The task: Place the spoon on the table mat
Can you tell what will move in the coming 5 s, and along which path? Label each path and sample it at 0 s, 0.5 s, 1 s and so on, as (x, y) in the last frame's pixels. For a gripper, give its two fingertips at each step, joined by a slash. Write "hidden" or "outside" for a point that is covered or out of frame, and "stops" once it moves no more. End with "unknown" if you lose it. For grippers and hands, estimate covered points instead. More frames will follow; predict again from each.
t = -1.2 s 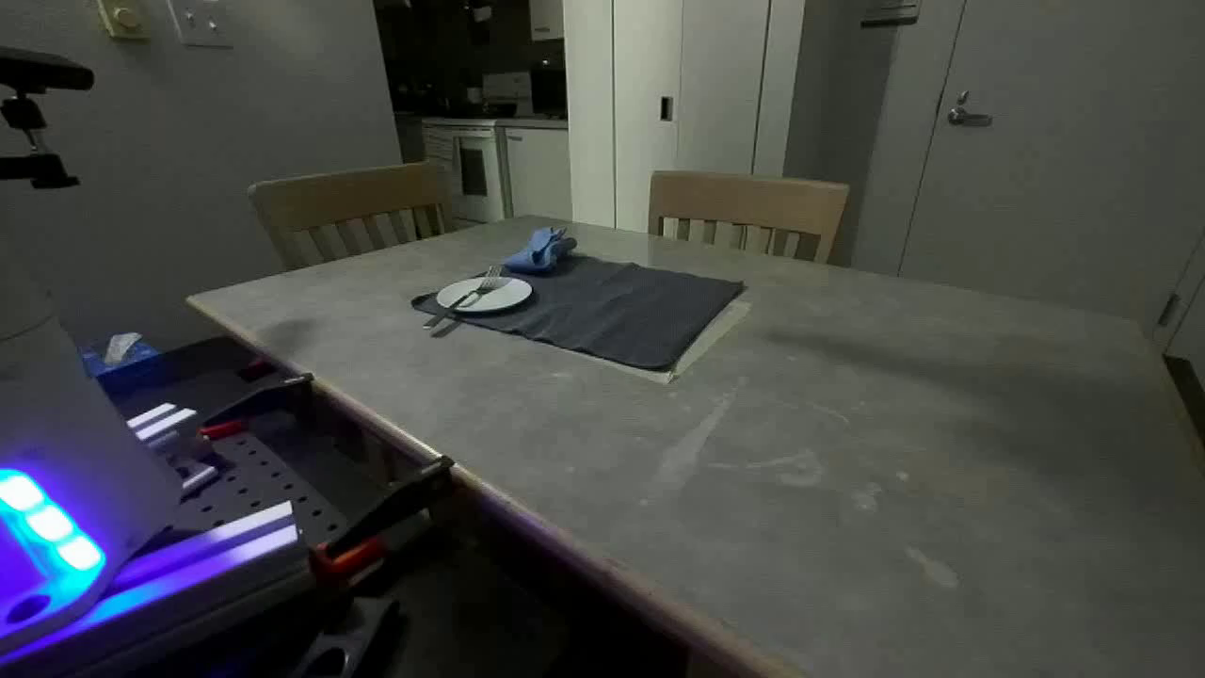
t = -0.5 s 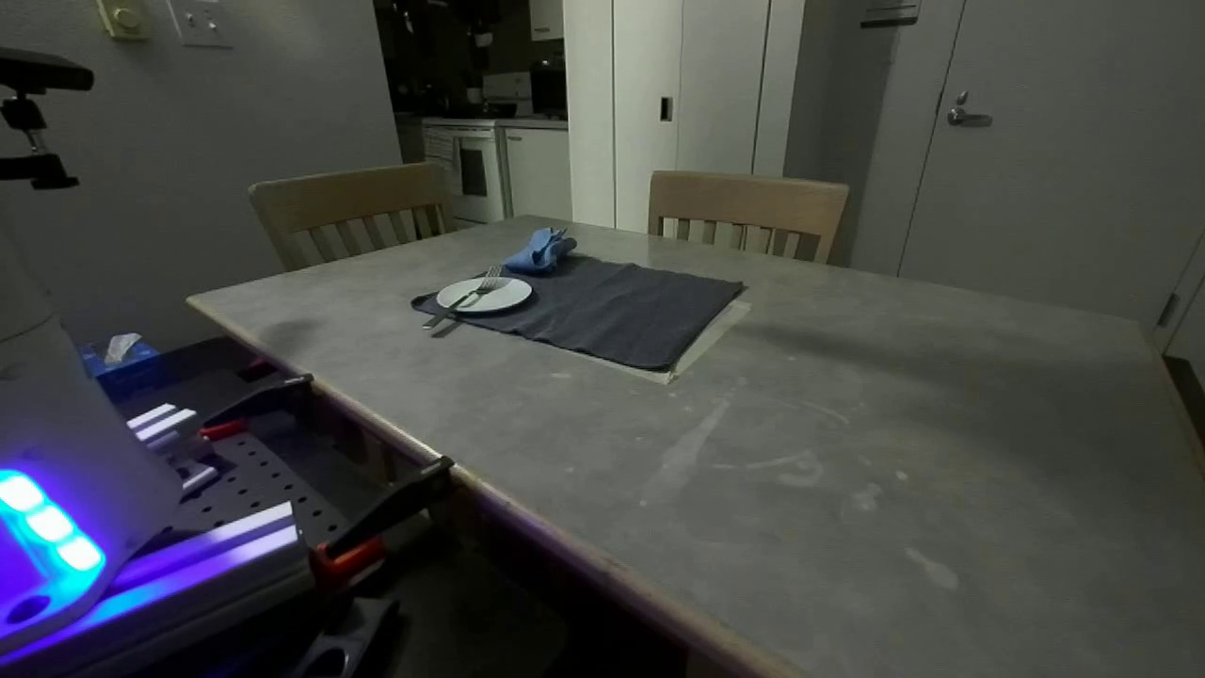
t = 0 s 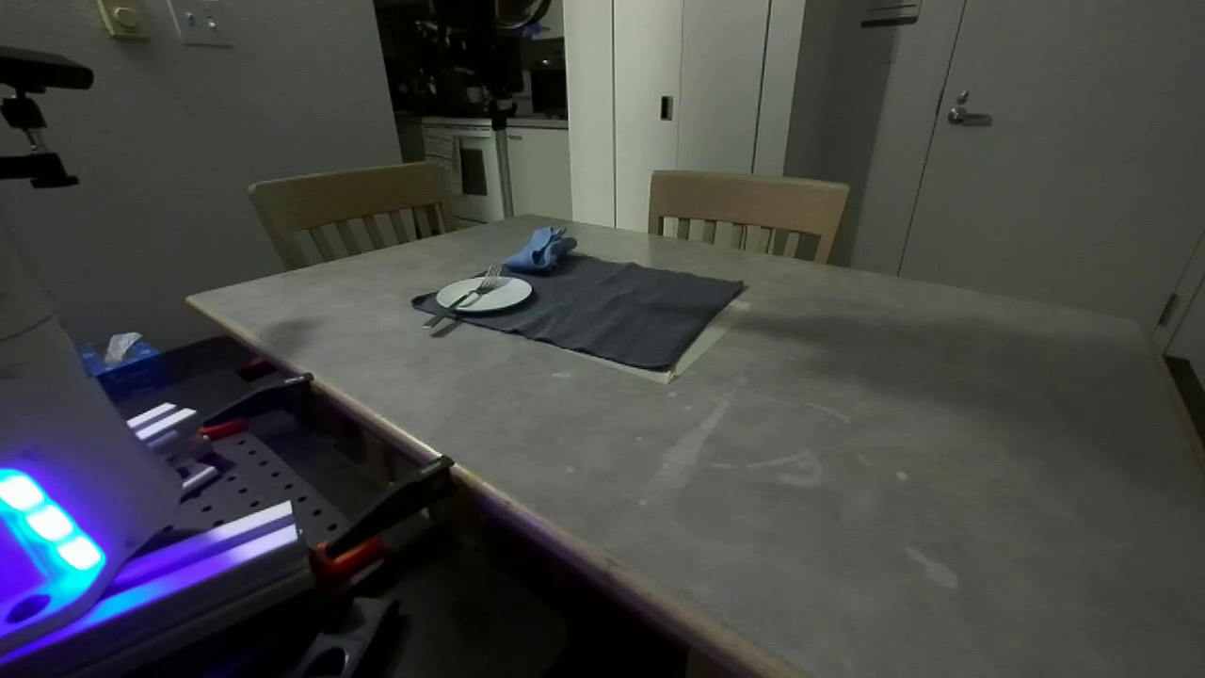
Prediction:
gripper: (500, 130)/(450, 118) (505, 175)/(455, 159) (511, 182)/(460, 167) (548, 217)/(499, 207) (549, 241)/(502, 231) (518, 268)/(472, 252) (509, 267)/(463, 257) (503, 269)/(457, 264) (498, 286)/(450, 280) (496, 290)/(453, 285) (488, 294)/(467, 292)

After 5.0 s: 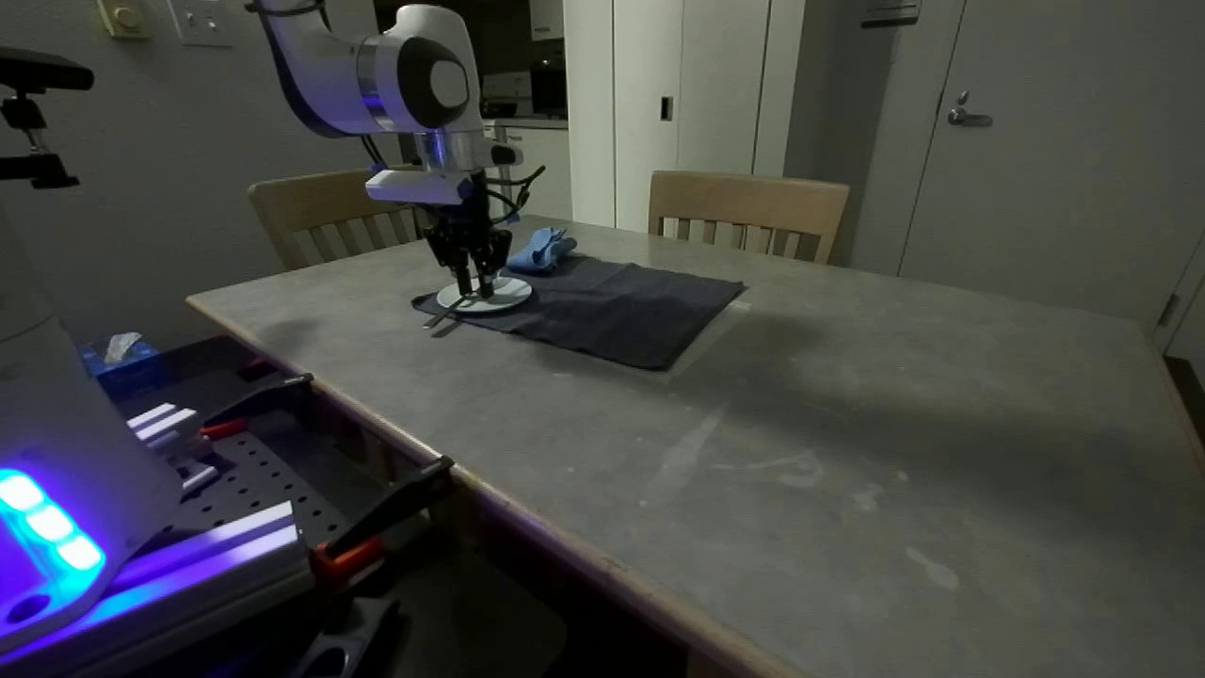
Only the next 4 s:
silver fork: (467, 298) (469, 299) (467, 298) (483, 272) (518, 263) (536, 281) (550, 303) stops
gripper: (488, 294)/(467, 292) (484, 296)/(480, 295) (482, 294)/(478, 293) (493, 269)/(489, 268) (536, 253)/(533, 253) (564, 287)/(560, 286) (561, 299)/(558, 298) (558, 302)/(554, 301) (549, 290)/(525, 286)

